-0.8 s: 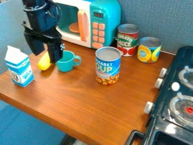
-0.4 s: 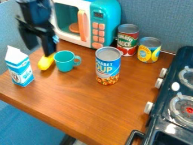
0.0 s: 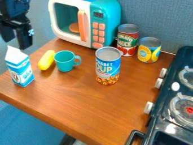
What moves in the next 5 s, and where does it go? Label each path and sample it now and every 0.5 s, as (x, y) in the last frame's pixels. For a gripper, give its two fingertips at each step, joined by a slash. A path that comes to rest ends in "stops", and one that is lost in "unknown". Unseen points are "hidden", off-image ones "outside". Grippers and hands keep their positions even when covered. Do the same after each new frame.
blue and white milk carton: (19, 67) (19, 67) (19, 67) (19, 67) (19, 67) (19, 67) (19, 67) (20, 67) (21, 61) (22, 53) (40, 51)
black robot gripper: (10, 40)/(26, 48) (7, 43)/(21, 51) (4, 46)/(16, 53) (1, 49)/(11, 56) (0, 48)/(10, 56) (0, 44)/(8, 51) (2, 49)/(15, 54) (4, 54)/(20, 59) (4, 51)/(20, 55) (3, 47)/(19, 50) (17, 47)/(33, 51)

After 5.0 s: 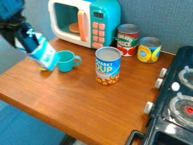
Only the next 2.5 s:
blue and white milk carton: (40, 51) (92, 67) (125, 79) (124, 82) (127, 88) (130, 94)
black robot gripper: (17, 47)/(33, 51) (73, 58)/(89, 65) (109, 67)/(127, 76) (110, 72)/(127, 81) (112, 76)/(130, 84) (114, 80)/(133, 87)

